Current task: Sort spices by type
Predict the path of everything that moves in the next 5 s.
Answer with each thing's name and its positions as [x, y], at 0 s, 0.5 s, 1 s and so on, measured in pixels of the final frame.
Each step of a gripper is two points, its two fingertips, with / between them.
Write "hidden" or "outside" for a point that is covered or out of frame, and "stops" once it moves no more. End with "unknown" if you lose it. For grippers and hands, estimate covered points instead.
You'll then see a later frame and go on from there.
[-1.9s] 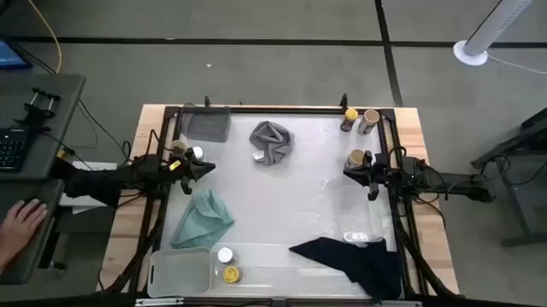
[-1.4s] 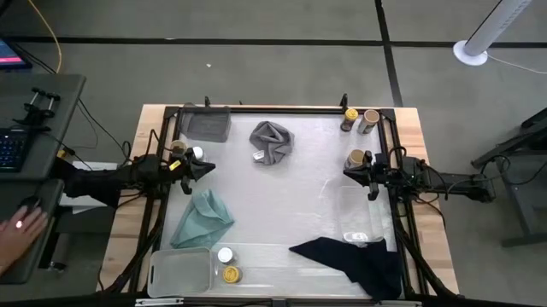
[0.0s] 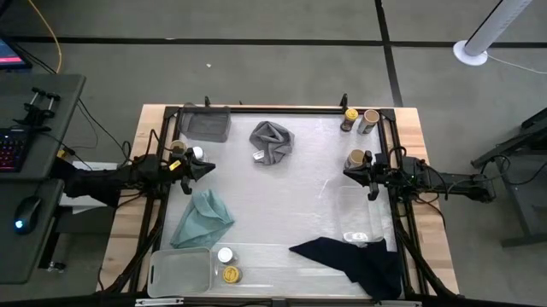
spice jar with tan lid: [354, 161] [354, 161] [354, 161] [354, 161] [354, 161] [354, 161] [353, 163] [353, 163] [353, 164] [356, 162] [355, 188]
robot's right gripper: [343, 172]/[343, 172] [343, 172]/[343, 172] [343, 172]/[343, 172] [354, 153]/[354, 153] [363, 136]/[368, 130] [348, 144]/[366, 141] [344, 158]/[363, 154] [349, 165]/[368, 159] [347, 164]/[364, 157] [351, 162]/[364, 155] [358, 187]/[368, 179]

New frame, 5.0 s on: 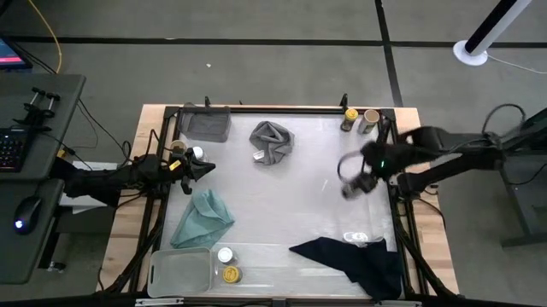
spice jar with tan lid: [355, 188] [352, 200] stops
spice jar with tan lid: [368, 122] [368, 122] [368, 122] [368, 122] [368, 122] [368, 122] [368, 122] [368, 123] [365, 136] [362, 154] [362, 214]
robot's right gripper: [358, 187]/[368, 179] [354, 204]/[367, 195] [344, 203]/[359, 193] [341, 176]/[360, 170] [361, 111]/[379, 117] [367, 110]/[382, 119] [366, 108]/[379, 119] [365, 113]/[377, 123] [367, 112]/[381, 117] [359, 149]/[368, 148] [351, 213]/[353, 205]

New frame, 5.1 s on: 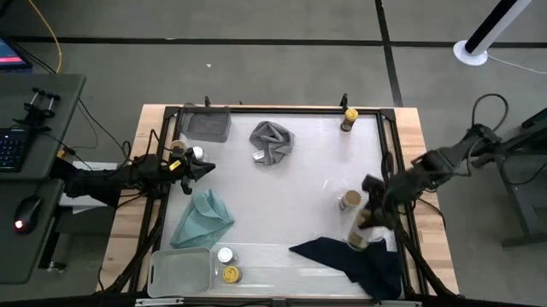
spice jar with tan lid: [350, 201] [349, 201] [348, 200] [346, 198] [345, 196] [343, 194] [342, 193] hidden hidden hidden [343, 192]
spice jar with tan lid: [362, 229] [362, 226] [355, 223] hidden hidden hidden hidden hidden [344, 211] [344, 211] hidden
robot's right gripper: [360, 228]/[360, 218] [358, 226]/[364, 212] [344, 218]/[354, 207] [337, 219]/[349, 209] [339, 218]/[351, 208] [332, 212]/[343, 201] [333, 218]/[344, 201] [323, 217]/[333, 198] [305, 213]/[307, 205] [315, 223]/[315, 223] [330, 229]/[330, 229]

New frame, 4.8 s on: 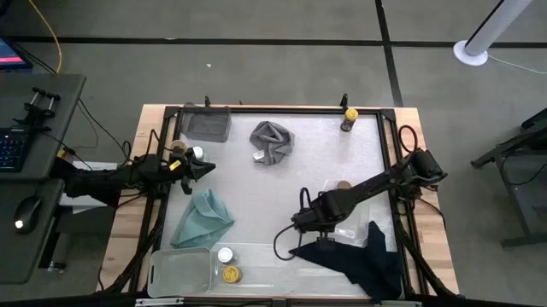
robot's left gripper: [216, 167]/[216, 167] [216, 167]/[216, 167] [209, 153]/[209, 153] [197, 138]/[197, 138] [202, 131]/[206, 137] [190, 141]/[203, 147] [194, 143]/[200, 153] [197, 146]/[198, 158] stops
robot's right gripper: [324, 226]/[324, 226] [328, 228]/[328, 228] [310, 191]/[310, 191] [307, 184]/[307, 184] [306, 168]/[306, 168] [304, 153]/[304, 153] [299, 151]/[299, 151] stops

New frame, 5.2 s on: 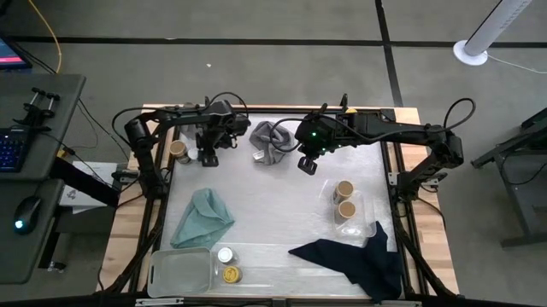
spice jar with white lid: [197, 158] [197, 161] [198, 165] [198, 169] [198, 169] [204, 163] [208, 136] [201, 109] hidden hidden hidden
robot's left gripper: [198, 151]/[199, 157] [204, 145]/[205, 146] [207, 143]/[210, 148] [197, 158]/[207, 164] [198, 158]/[209, 163] [205, 156]/[211, 159] [211, 107]/[218, 109] [196, 100]/[203, 101] [187, 106]/[194, 106] [186, 106]/[196, 106] [187, 110]/[198, 111]
robot's right gripper: [299, 151]/[299, 151] [298, 150]/[298, 150] [298, 150]/[298, 150] [298, 150]/[298, 150] [298, 150]/[298, 150] [298, 150]/[298, 150] [297, 150]/[297, 150] [293, 148]/[293, 148] [288, 144]/[288, 144] stops

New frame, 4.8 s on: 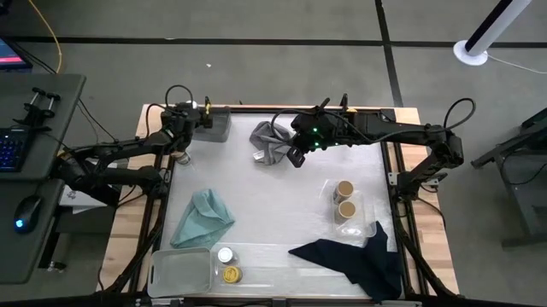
spice jar with white lid: [227, 256] [227, 256] [227, 256] [227, 256] [227, 256] [227, 256] [227, 256] [230, 251] [241, 226] [248, 202] [238, 187]
robot's left gripper: [186, 108]/[197, 109] [188, 114]/[199, 115] [189, 119]/[200, 120] [188, 110]/[200, 111] [222, 112]/[229, 115] [219, 209]/[219, 209] [217, 246]/[217, 246] [226, 261]/[226, 261] [236, 243]/[236, 243] [245, 193]/[245, 194] [228, 162]/[228, 162]

